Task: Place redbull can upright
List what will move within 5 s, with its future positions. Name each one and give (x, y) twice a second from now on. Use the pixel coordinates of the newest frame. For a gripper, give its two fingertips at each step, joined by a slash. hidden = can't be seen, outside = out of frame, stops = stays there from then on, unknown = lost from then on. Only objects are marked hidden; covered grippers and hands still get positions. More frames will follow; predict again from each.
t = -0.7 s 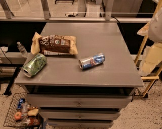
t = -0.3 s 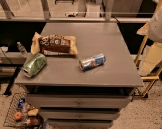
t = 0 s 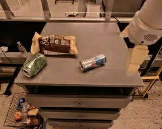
blue and silver Red Bull can: (93, 62) (93, 63) (93, 62) (93, 63) (93, 63) (93, 63) (93, 63) (97, 61) (101, 57) (102, 54) (100, 53)
robot gripper with yellow fingers: (130, 74)/(120, 35) (117, 77)/(103, 42) (109, 77)/(93, 44) (100, 78)/(84, 49) (96, 77)/(82, 52) (93, 76)/(83, 55) (91, 75)/(85, 58) (92, 69)/(89, 56) (95, 63)/(92, 52) (96, 58)/(93, 47) (94, 55)/(92, 46)

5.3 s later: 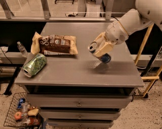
blue and silver Red Bull can: (99, 52) (98, 50) (95, 45) (97, 46) (99, 47) (102, 48) (103, 49) (104, 51) stops
robot gripper with yellow fingers: (93, 55)/(92, 45) (91, 52)/(90, 42) (89, 47)/(89, 37) (91, 46)/(93, 37) (94, 46)/(97, 37) (96, 47)/(99, 38) (98, 48)/(102, 40) (99, 50)/(102, 41) (98, 50)/(102, 41) (97, 53)/(105, 39) (96, 56)/(107, 37)

